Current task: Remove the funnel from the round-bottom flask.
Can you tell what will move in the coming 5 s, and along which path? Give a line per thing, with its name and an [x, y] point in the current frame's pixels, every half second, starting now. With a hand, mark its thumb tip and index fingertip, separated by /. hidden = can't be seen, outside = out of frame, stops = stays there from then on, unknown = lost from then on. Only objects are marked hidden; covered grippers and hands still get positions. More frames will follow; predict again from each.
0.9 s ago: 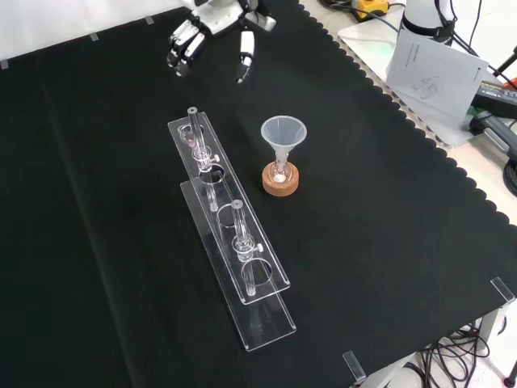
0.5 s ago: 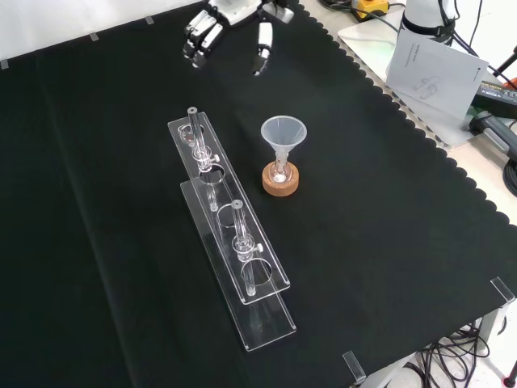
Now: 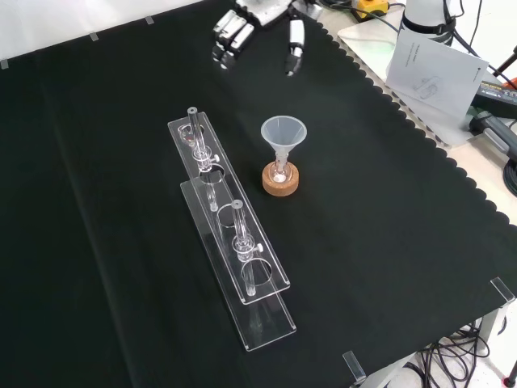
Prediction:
translucent plastic funnel: [284, 137] [284, 137] [284, 137] [284, 137] [284, 137] [284, 137] [284, 137] [286, 136] [287, 133] [285, 118] [296, 96]
white five-fingered robot hand: [289, 74]/[226, 67] [319, 88]/[254, 88] [331, 103]/[262, 107] [332, 118]/[265, 125] [328, 127]/[263, 137] [320, 133]/[259, 144] [313, 139]/[254, 151] [314, 141]/[258, 152] [313, 142]/[261, 150] [311, 128]/[257, 130] [321, 108]/[264, 107]

